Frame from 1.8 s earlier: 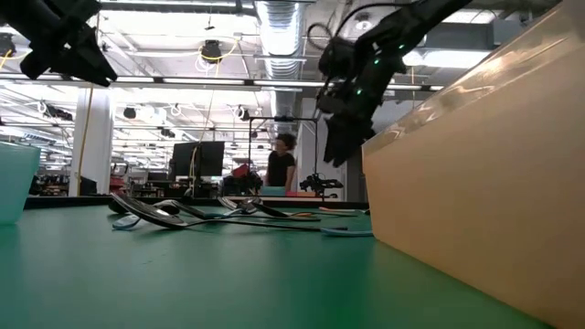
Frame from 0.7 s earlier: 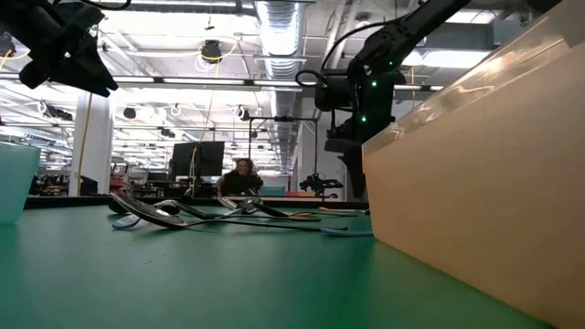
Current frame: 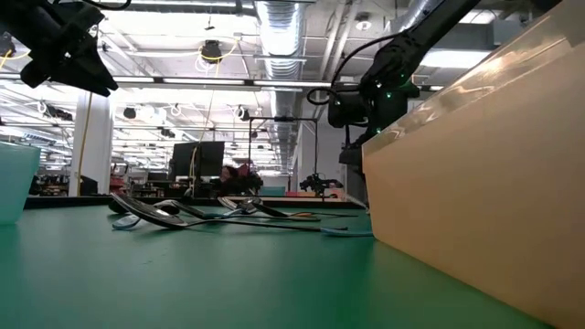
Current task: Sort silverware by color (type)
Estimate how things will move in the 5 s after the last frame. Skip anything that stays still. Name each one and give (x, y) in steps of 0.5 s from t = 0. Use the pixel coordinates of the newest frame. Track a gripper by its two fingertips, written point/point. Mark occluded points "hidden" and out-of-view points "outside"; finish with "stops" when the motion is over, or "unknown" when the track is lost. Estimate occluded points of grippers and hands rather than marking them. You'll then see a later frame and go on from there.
orange-handled spoon: (357, 203) (349, 198) (327, 196) (274, 145) (222, 43) (138, 10) (43, 8) hidden hidden hidden hidden
robot's left gripper: (110, 95)/(117, 91) (110, 95)/(117, 91) (110, 95)/(117, 91) (111, 93)/(118, 89) (114, 90)/(121, 85) (120, 84)/(127, 78) stops
robot's right gripper: (375, 218)/(392, 218) (381, 219)/(385, 219) (361, 212)/(361, 212) (310, 172)/(310, 172) (228, 64)/(228, 64) (159, 2)/(159, 2) outside outside (2, 21)/(2, 21) outside outside

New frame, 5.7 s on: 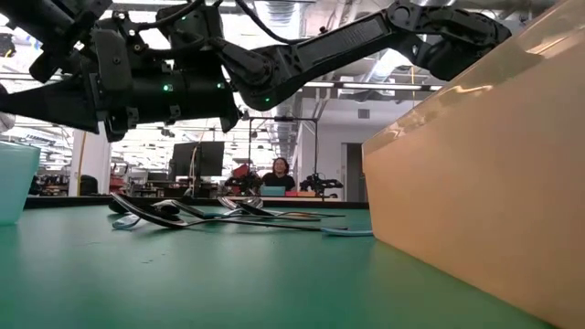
robot's left gripper: (122, 83)/(128, 78) (122, 83)/(128, 78) (122, 83)/(128, 78) (122, 84)/(128, 78) (119, 87)/(125, 81) (118, 88)/(125, 82) (114, 91)/(121, 87) stops
robot's right gripper: (2, 95)/(2, 95) (7, 108)/(7, 108) (5, 108)/(9, 112) (22, 104)/(27, 107) (147, 91)/(152, 93) (177, 135)/(181, 136) (186, 138)/(199, 139) (169, 156)/(184, 157) (120, 180)/(131, 167) (113, 210)/(124, 197) (130, 212)/(136, 205)

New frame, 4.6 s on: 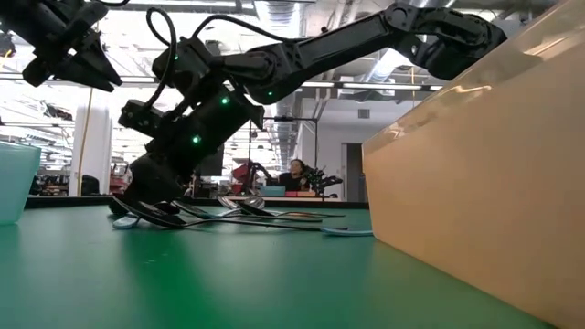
blue-handled spoon: (121, 207) (112, 204) (104, 202) (97, 202) (94, 207) (94, 208) (93, 209) (96, 209) (98, 209) (119, 188) (145, 161)
robot's right gripper: (118, 212)/(130, 200) (130, 211)/(135, 206) (133, 211)/(133, 211) (147, 219)/(147, 219) (175, 175)/(175, 174) (127, 156)/(132, 154) (120, 171)/(129, 165) (132, 194)/(139, 186) (123, 212)/(131, 204) (135, 215)/(141, 211) (142, 205)/(142, 205)

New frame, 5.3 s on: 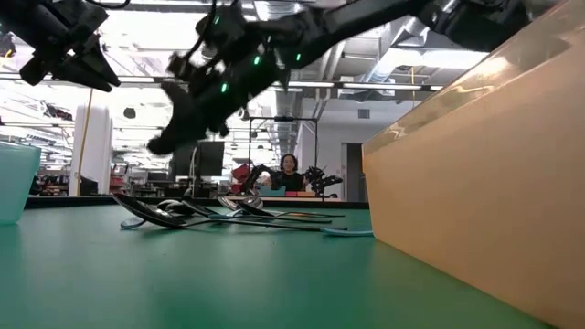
robot's right gripper: (155, 150)/(156, 150) (245, 90)/(246, 90) (360, 38)/(360, 38) (510, 8)/(510, 9) outside outside outside outside outside outside outside

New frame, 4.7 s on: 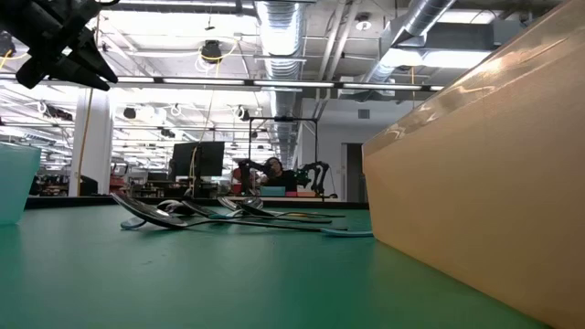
robot's left gripper: (110, 89)/(117, 83) (110, 90)/(116, 84) (110, 90)/(116, 84) (110, 90)/(116, 84) (109, 90)/(116, 85) (108, 92)/(114, 86) (107, 91)/(114, 86) (101, 97)/(108, 92) stops
robot's right gripper: outside (562, 25)/(560, 29) (493, 97)/(504, 95) (472, 157)/(488, 159) (465, 201)/(481, 201) (466, 229)/(478, 225) (471, 226)/(474, 225) (452, 210)/(452, 210) (421, 181)/(421, 181) (479, 184)/(491, 183) (506, 201)/(523, 200)

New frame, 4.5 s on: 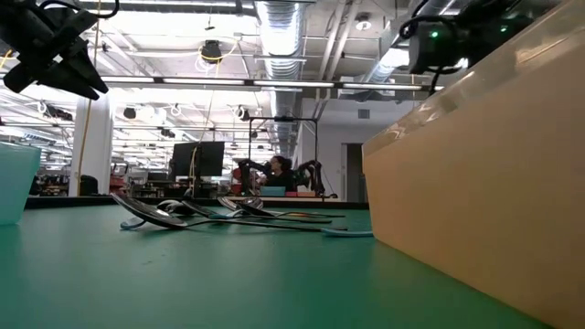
grey-handled metal utensil: hidden hidden hidden hidden hidden hidden hidden (333, 85) (340, 79) (337, 56) (326, 22)
robot's left gripper: (99, 98)/(107, 93) (99, 98)/(107, 93) (109, 90)/(116, 84) (111, 88)/(118, 82) (111, 87)/(118, 82) (114, 83)/(121, 77) (121, 75)/(128, 68) (128, 66)/(135, 59) (135, 66)/(142, 60) stops
robot's right gripper: (479, 184)/(491, 183) (506, 201)/(523, 200) (498, 220)/(517, 219) (510, 226)/(520, 224) (511, 224)/(512, 224) (466, 201)/(467, 201) (371, 148)/(372, 148) (325, 83)/(325, 84) (338, 83)/(338, 83) (328, 65)/(328, 65) (323, 23)/(323, 24)

